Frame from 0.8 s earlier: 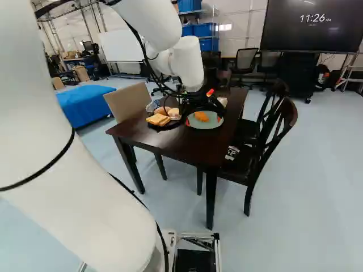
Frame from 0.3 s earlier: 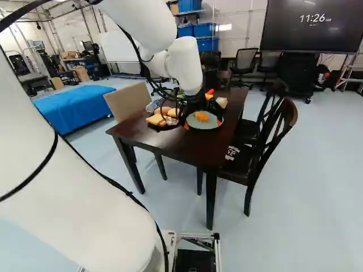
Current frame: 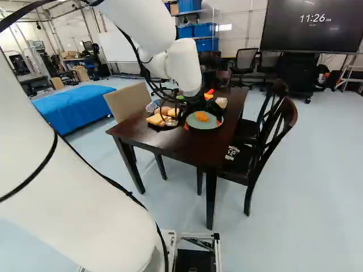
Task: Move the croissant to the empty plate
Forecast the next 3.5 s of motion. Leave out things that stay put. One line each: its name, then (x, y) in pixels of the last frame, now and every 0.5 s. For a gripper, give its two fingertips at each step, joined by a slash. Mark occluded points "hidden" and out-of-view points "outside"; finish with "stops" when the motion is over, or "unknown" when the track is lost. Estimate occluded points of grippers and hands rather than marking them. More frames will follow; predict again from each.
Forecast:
black robot gripper with orange fingertips: (187, 129)/(219, 125) (185, 130)/(216, 126) (182, 130)/(212, 127) (177, 130)/(205, 127) (171, 129)/(199, 127) (166, 128)/(193, 128) (161, 129)/(188, 130) (157, 130)/(184, 132)

